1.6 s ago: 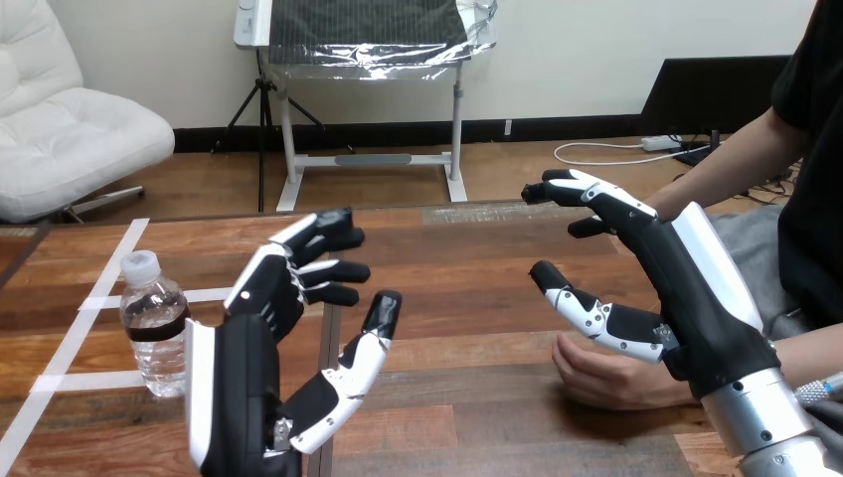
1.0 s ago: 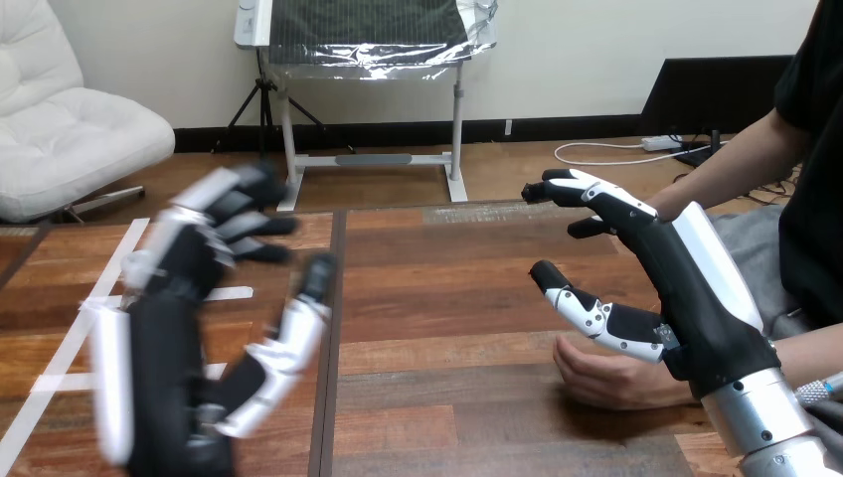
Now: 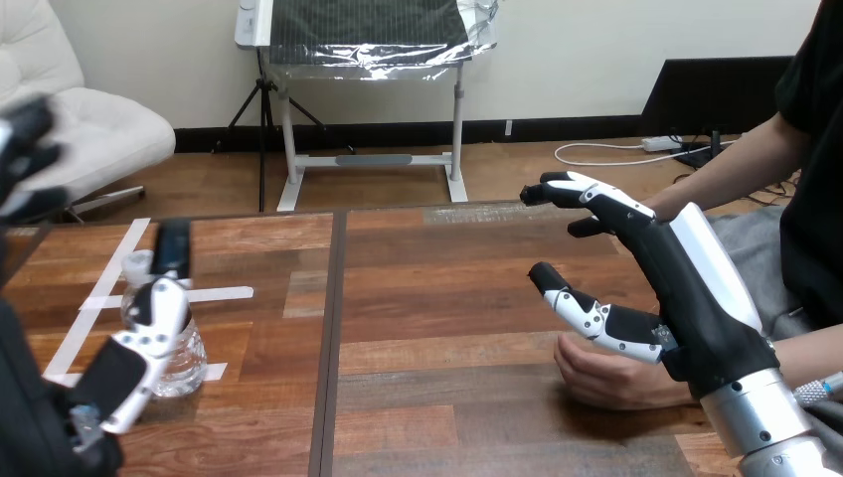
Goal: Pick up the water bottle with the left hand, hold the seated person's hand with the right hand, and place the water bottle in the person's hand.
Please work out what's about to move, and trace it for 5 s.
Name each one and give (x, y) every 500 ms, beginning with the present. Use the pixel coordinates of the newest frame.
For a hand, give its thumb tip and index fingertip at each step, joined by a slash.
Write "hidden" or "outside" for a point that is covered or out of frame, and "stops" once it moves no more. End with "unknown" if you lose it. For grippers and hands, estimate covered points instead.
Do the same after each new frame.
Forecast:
left robot hand: (174, 224)/(45, 108) (188, 247)/(37, 141) (201, 270)/(29, 174) (220, 273)/(56, 185) (240, 272)/(91, 190) (249, 274)/(112, 201) (252, 278)/(123, 215) (253, 285)/(129, 226) (248, 291)/(129, 234) (242, 310)/(125, 252) (237, 319)/(123, 263)

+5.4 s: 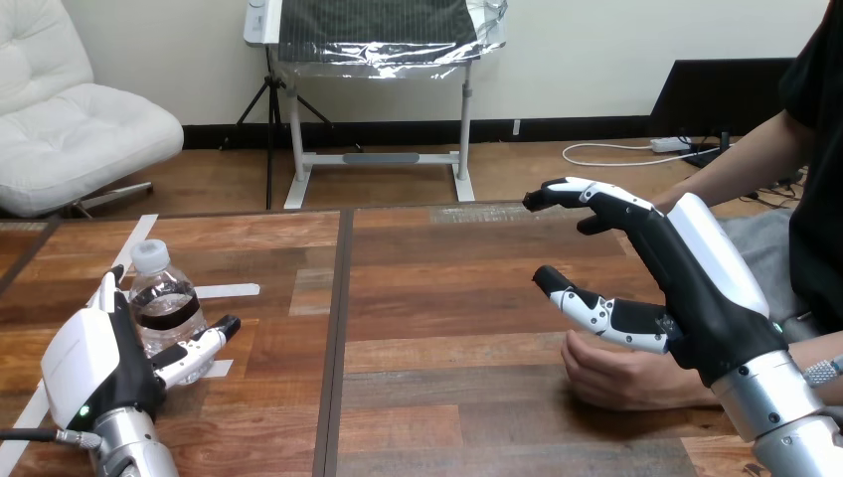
left robot hand: (234, 321)/(121, 268) (230, 325)/(119, 274) (229, 324)/(122, 273) (232, 311)/(130, 261) (234, 299)/(134, 255) (234, 296)/(143, 257) (230, 303)/(157, 262) (231, 308)/(165, 264) (235, 307)/(172, 265) (236, 309)/(175, 267) (239, 310)/(182, 272)
right robot hand: (539, 273)/(526, 203) (539, 273)/(526, 203) (539, 273)/(526, 203) (539, 273)/(526, 203) (539, 273)/(526, 203) (539, 273)/(526, 205) (540, 275)/(527, 208) (546, 275)/(533, 211) (554, 275)/(542, 213) stops

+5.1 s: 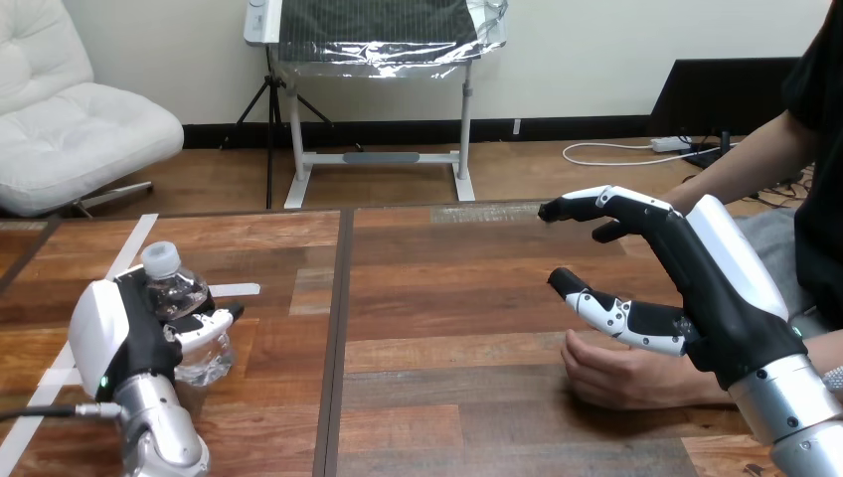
clear plastic water bottle: (187, 316) (211, 315) (231, 314) (250, 314) (263, 302) (275, 287) (286, 273) (299, 258) (307, 239) (310, 223) (312, 223)
left robot hand: (240, 310)/(183, 273) (262, 300)/(215, 274) (285, 300)/(239, 273) (308, 299)/(264, 273) (323, 289)/(280, 260) (337, 277)/(293, 244) (350, 265)/(307, 228) (369, 251)/(323, 209) (382, 233)/(333, 186) (389, 217)/(339, 166) (391, 216)/(342, 165)
right robot hand: (553, 275)/(541, 213) (556, 275)/(545, 212) (556, 277)/(545, 213) (556, 279)/(545, 213) (562, 294)/(551, 218) (569, 313)/(559, 224) (576, 332)/(566, 229) (624, 359)/(606, 246) (677, 361)/(654, 248) (724, 357)/(697, 245) (755, 388)/(719, 278)

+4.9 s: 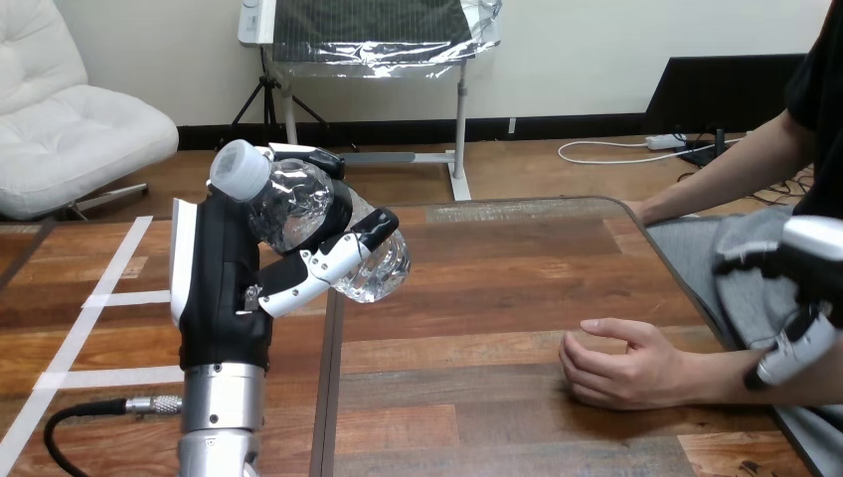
clear plastic water bottle: (312, 223) (310, 223) (310, 224) (304, 223) (296, 223) stops
left robot hand: (393, 216)/(342, 165) (387, 217)/(339, 166) (387, 219)/(339, 167) (383, 217)/(334, 166) (375, 216)/(325, 166) stops
right robot hand: (748, 382)/(715, 269) (784, 412)/(734, 315) (785, 421)/(735, 328) (770, 422)/(716, 334) (756, 425)/(699, 340) (748, 428)/(688, 345) (746, 426)/(685, 346) (748, 422)/(684, 342) (748, 422)/(685, 341) (748, 422)/(689, 343) (728, 426)/(673, 337)

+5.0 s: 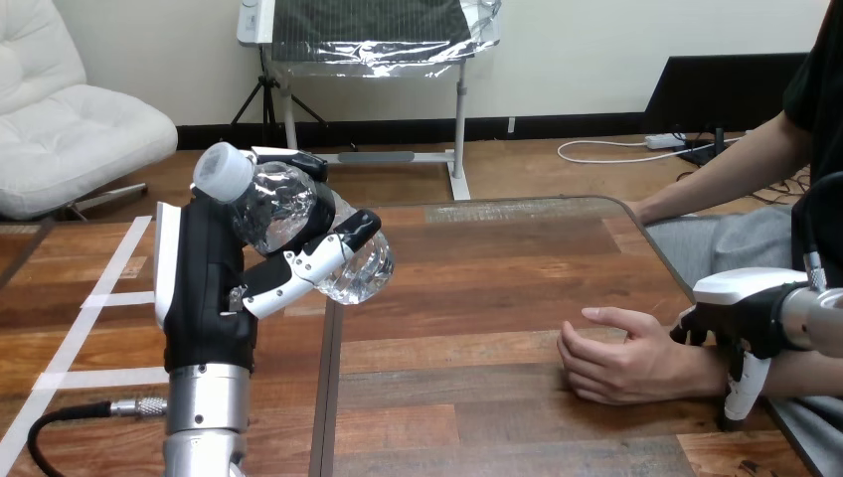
clear plastic water bottle: (295, 224) (295, 225) (295, 225) (295, 225) (288, 225) (277, 224) stops
left robot hand: (374, 219)/(325, 169) (374, 220)/(327, 169) (373, 220)/(326, 169) (373, 220)/(325, 170) (366, 220)/(319, 170) (354, 219)/(307, 169) stops
right robot hand: (728, 426)/(673, 337) (723, 427)/(672, 337) (721, 420)/(674, 334) (719, 412)/(677, 331) (715, 405)/(680, 324) (714, 401)/(680, 324) (711, 398)/(676, 324) (710, 397)/(677, 321) (705, 383)/(678, 318) (695, 380)/(674, 311) (688, 377)/(673, 304)
person's left hand: (581, 312)/(565, 323) (581, 311)/(565, 323) (582, 312)/(566, 323) (584, 314)/(566, 323) (578, 307)/(565, 318) (574, 307)/(562, 316) (572, 310)/(564, 315) (569, 316)/(562, 319) (566, 320)/(561, 323) (561, 316)/(556, 319) (560, 304)/(555, 307)

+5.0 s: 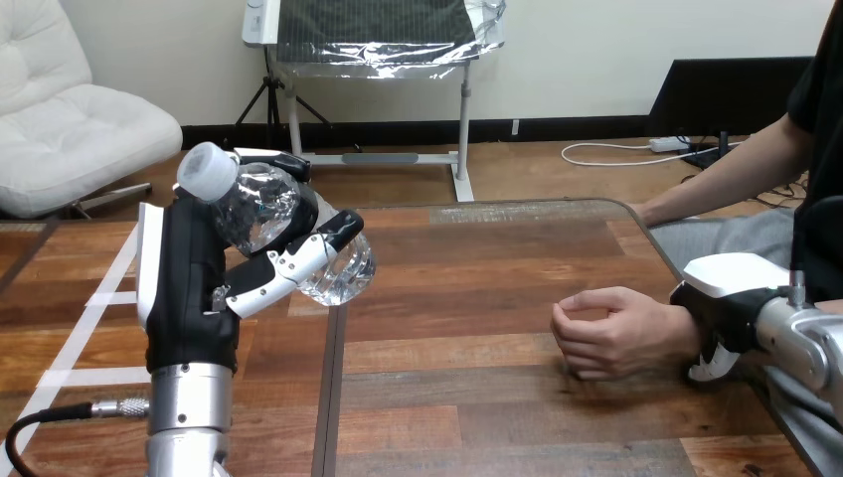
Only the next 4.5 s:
clear plastic water bottle: (277, 224) (275, 224) (276, 224) (275, 224) (274, 223) (277, 223) (281, 220) (286, 215) (302, 206) (325, 190)
left robot hand: (357, 219)/(310, 169) (354, 219)/(307, 169) (355, 219)/(307, 169) (354, 219)/(307, 169) (353, 219)/(305, 169) (356, 219)/(309, 168) (360, 217)/(313, 165) (365, 212)/(317, 159) (382, 204)/(333, 152) (406, 191)/(357, 136)
right robot hand: (688, 377)/(673, 304) (684, 376)/(673, 305) (682, 375)/(674, 306) (679, 373)/(673, 305) (673, 371)/(673, 296) (666, 362)/(674, 277) (662, 342)/(675, 257) (657, 320)/(672, 233) (648, 307)/(661, 213) (634, 289)/(649, 192)
person's left hand: (560, 304)/(555, 307) (561, 306)/(556, 309) (562, 305)/(557, 308) (564, 303)/(558, 307) (568, 290)/(561, 293) (572, 264)/(565, 269) (575, 241)/(561, 248) (574, 224)/(545, 244) (564, 213)/(529, 257) (549, 192)/(515, 252)

